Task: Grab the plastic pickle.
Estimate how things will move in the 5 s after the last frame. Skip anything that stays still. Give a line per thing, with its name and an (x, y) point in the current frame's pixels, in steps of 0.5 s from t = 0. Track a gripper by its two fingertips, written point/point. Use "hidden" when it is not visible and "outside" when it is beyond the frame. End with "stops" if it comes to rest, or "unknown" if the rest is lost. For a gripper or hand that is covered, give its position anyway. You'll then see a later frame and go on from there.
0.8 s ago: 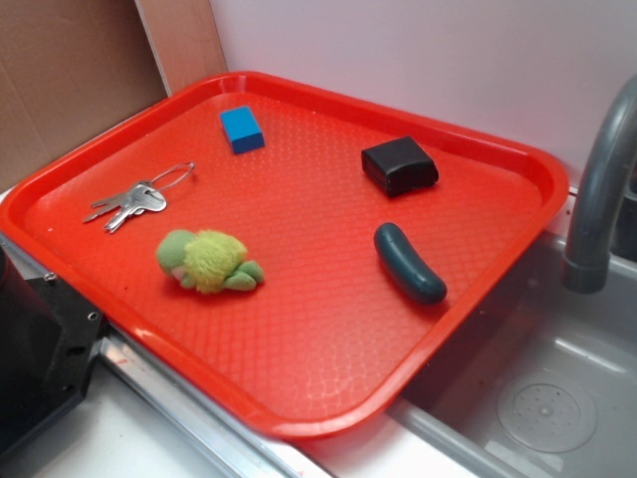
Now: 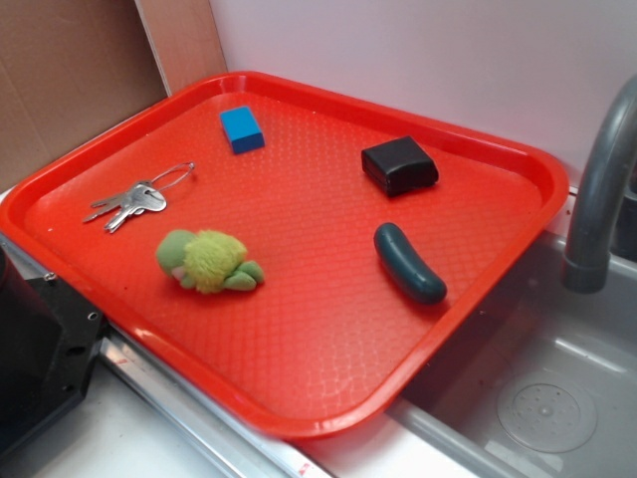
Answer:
dark green plastic pickle: (408, 264) (408, 264) (408, 264) (408, 264) (408, 264) (408, 264) (405, 265) (398, 264) (392, 261) (333, 244) (240, 218)
robot's right gripper: outside outside (353, 91)/(357, 131) (369, 168)/(329, 220) (371, 164)/(333, 218) (372, 163)/(334, 217) (487, 261)/(436, 310) (436, 278)/(384, 322) (429, 283)/(394, 315) (420, 291)/(390, 318) (301, 202)/(278, 244)

